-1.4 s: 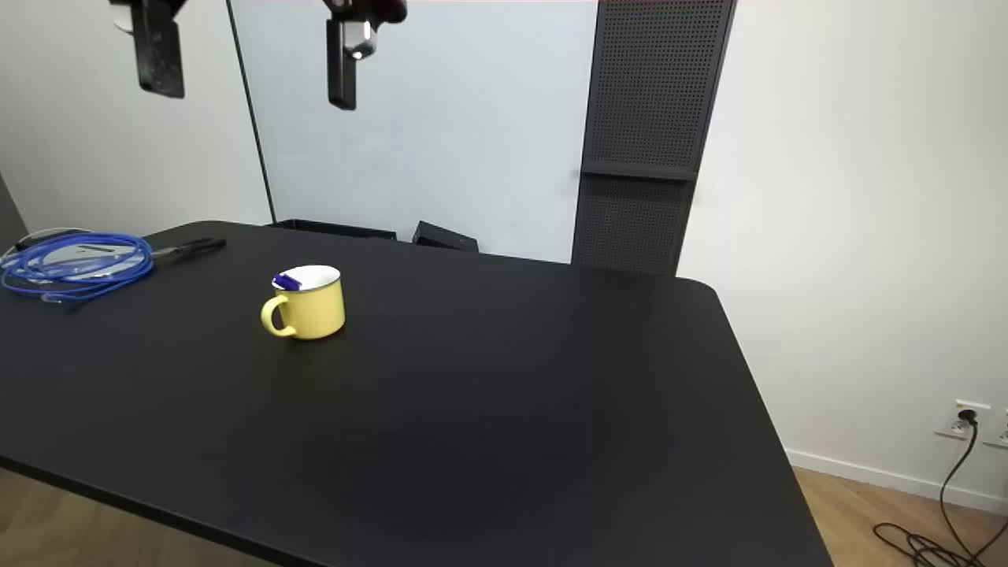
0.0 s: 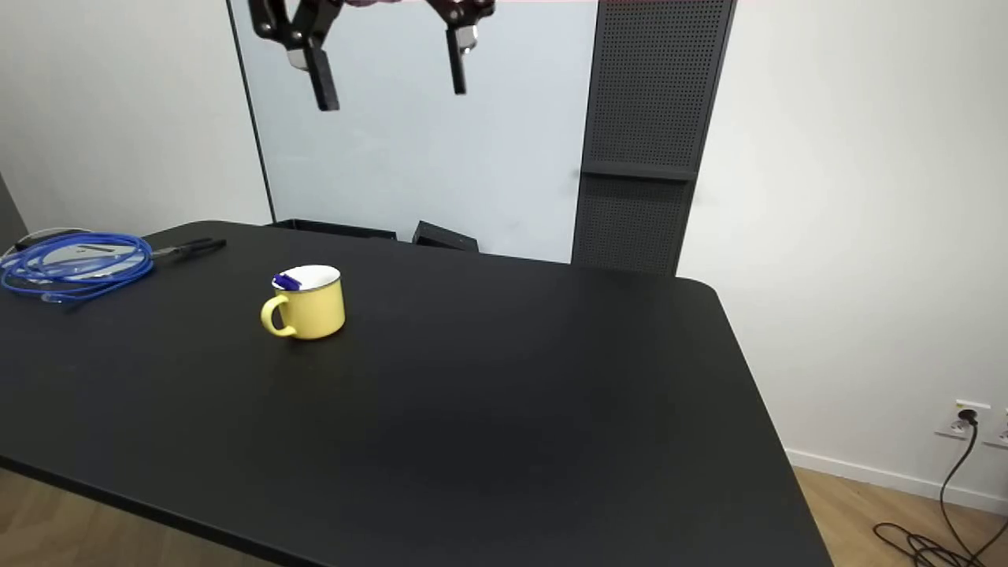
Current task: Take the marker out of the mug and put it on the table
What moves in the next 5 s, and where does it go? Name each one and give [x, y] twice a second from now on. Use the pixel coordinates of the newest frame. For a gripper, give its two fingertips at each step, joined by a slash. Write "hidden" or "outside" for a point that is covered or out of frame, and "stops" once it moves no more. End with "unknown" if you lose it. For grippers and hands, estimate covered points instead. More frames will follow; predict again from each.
black two-finger Robotiq gripper: [329, 109]/[460, 93] [358, 116]/[455, 96] [327, 140]/[415, 123] [310, 174]/[398, 158] [261, 227]/[345, 209] [241, 243]/[318, 224] [243, 259]/[320, 241] [250, 270]/[318, 255] [257, 281]/[314, 268] [264, 291]/[311, 281] [275, 290]/[303, 284]

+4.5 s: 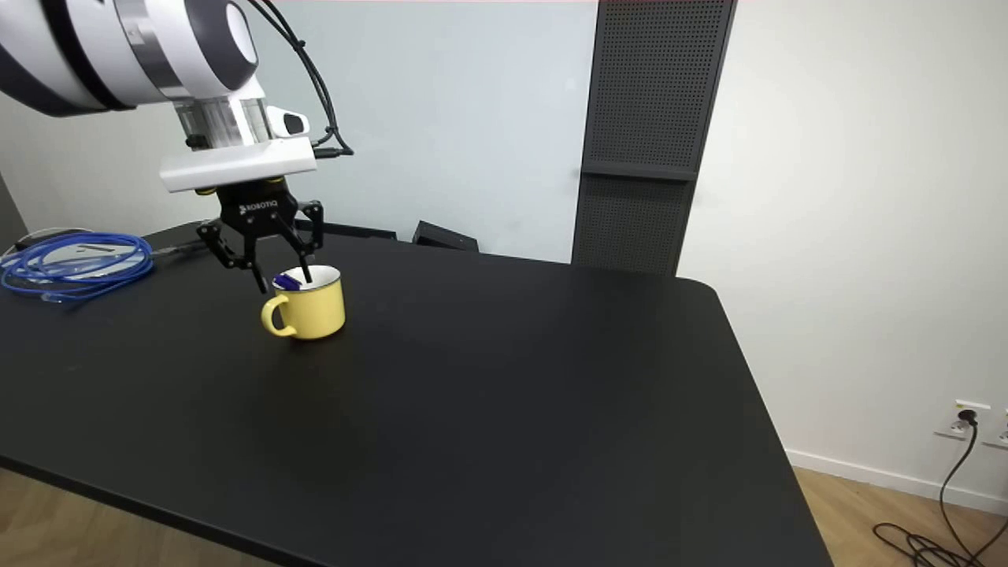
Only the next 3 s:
white marker with blue cap: [306, 298] [307, 299] [313, 274] [321, 237] [329, 249] [337, 305] [343, 354]
black two-finger Robotiq gripper: [265, 291]/[310, 282] [275, 290]/[302, 284] [283, 262]/[304, 257] [290, 220]/[312, 215] [300, 204]/[327, 198] [314, 212]/[350, 204] [326, 219]/[370, 209]

